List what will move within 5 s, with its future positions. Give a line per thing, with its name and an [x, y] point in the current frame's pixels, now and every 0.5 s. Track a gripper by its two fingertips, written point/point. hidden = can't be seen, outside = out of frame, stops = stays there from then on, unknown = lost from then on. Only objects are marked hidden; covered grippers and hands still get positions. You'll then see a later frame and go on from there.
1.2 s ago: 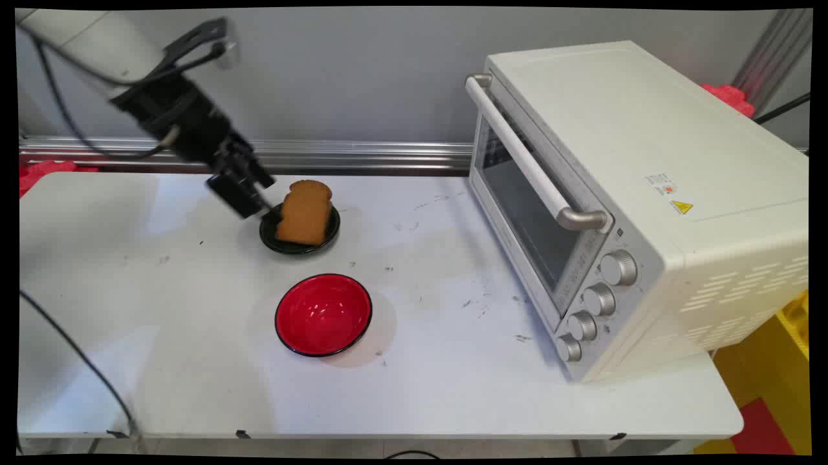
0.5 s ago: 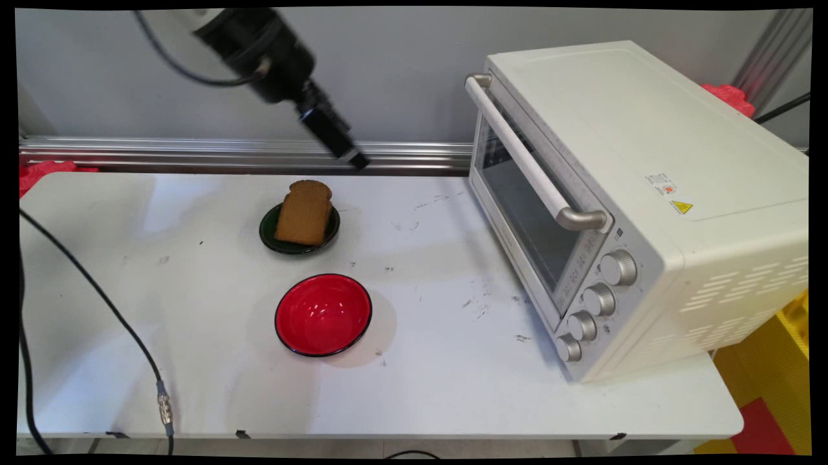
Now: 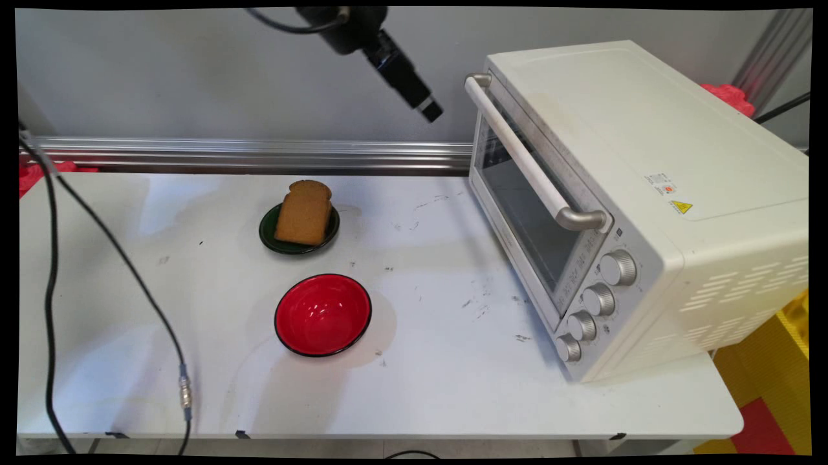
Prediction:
black robot gripper: [432, 119]/[437, 112] [454, 112]/[458, 105] [476, 104]/[480, 98] [485, 98]/[488, 92] [497, 102]/[497, 96] [511, 114]/[509, 108] [525, 123]/[521, 116] [527, 129]/[523, 122] [528, 134]/[524, 128] [527, 137]/[523, 131] [518, 143]/[514, 137]

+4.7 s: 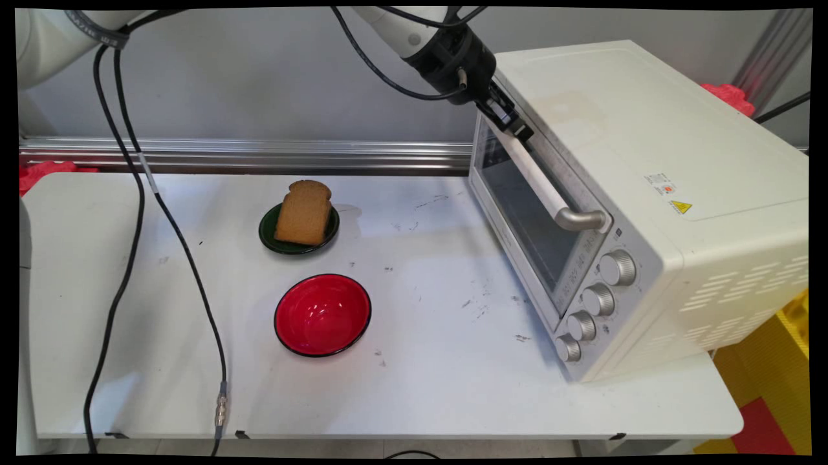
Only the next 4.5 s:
toaster oven glass door with handle: [529, 199] [523, 201] [512, 204] [495, 208] [481, 214] [470, 221] [462, 227] [456, 232] [453, 235] [452, 239]
black robot gripper: [527, 138]/[523, 132] [513, 145]/[509, 139] [493, 158]/[489, 152] [470, 174]/[467, 167] [448, 189]/[445, 182] [432, 202]/[430, 195] [421, 214]/[418, 208] [412, 223]/[409, 217] [407, 230]/[404, 224] [400, 235]/[397, 229]

